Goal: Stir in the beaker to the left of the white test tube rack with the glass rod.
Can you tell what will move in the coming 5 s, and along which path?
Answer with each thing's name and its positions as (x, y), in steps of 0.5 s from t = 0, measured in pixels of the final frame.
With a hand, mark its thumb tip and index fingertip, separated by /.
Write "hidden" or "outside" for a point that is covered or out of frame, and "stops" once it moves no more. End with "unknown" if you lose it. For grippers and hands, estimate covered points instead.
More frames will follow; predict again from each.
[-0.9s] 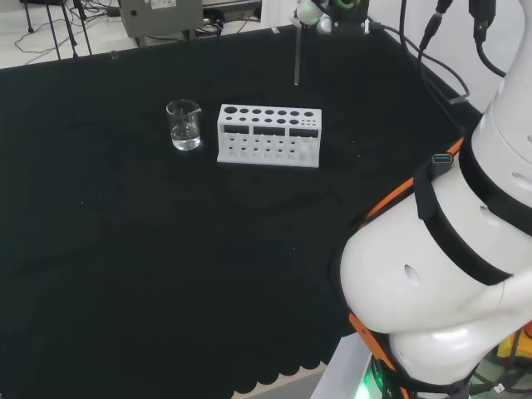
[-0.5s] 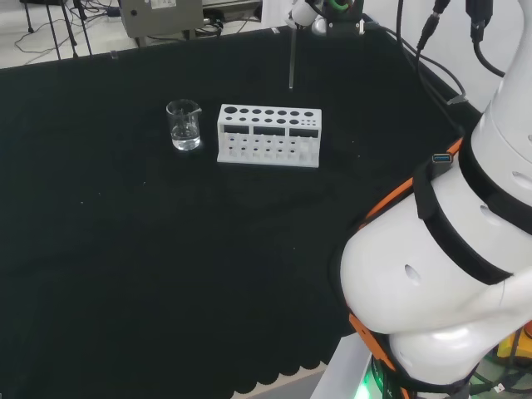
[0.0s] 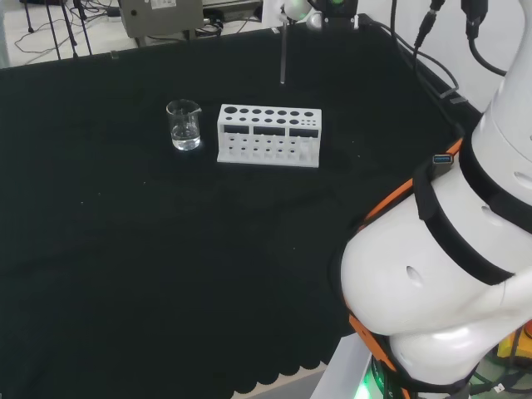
glass rod: (284, 47) (254, 44) (223, 42) (197, 43) (189, 57) (183, 69) (181, 81) (193, 91) (190, 95) (174, 96) (177, 95)
five-fingered robot hand: (284, 20)/(282, 13) (253, 17)/(251, 11) (223, 15)/(219, 9) (195, 15)/(192, 9) (186, 29)/(183, 22) (181, 41)/(177, 34) (180, 52)/(177, 45) (194, 63)/(190, 56) (190, 67)/(186, 60) (172, 69)/(168, 62) (175, 68)/(171, 61)

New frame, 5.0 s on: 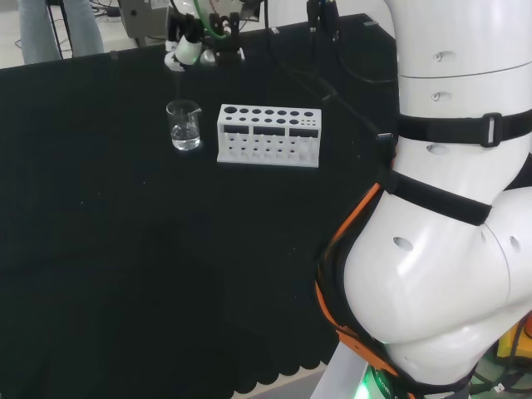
glass rod: (177, 95) (192, 92) (180, 95) (184, 92) (187, 89) (190, 86) (180, 86) (178, 86) (190, 86) (177, 91) (165, 90)
five-fingered robot hand: (175, 68)/(171, 61) (192, 65)/(189, 57) (178, 67)/(174, 60) (181, 65)/(177, 57) (185, 62)/(180, 55) (188, 60)/(184, 52) (177, 60)/(173, 52) (175, 60)/(171, 52) (187, 60)/(183, 52) (174, 64)/(170, 57) (159, 64)/(155, 57)

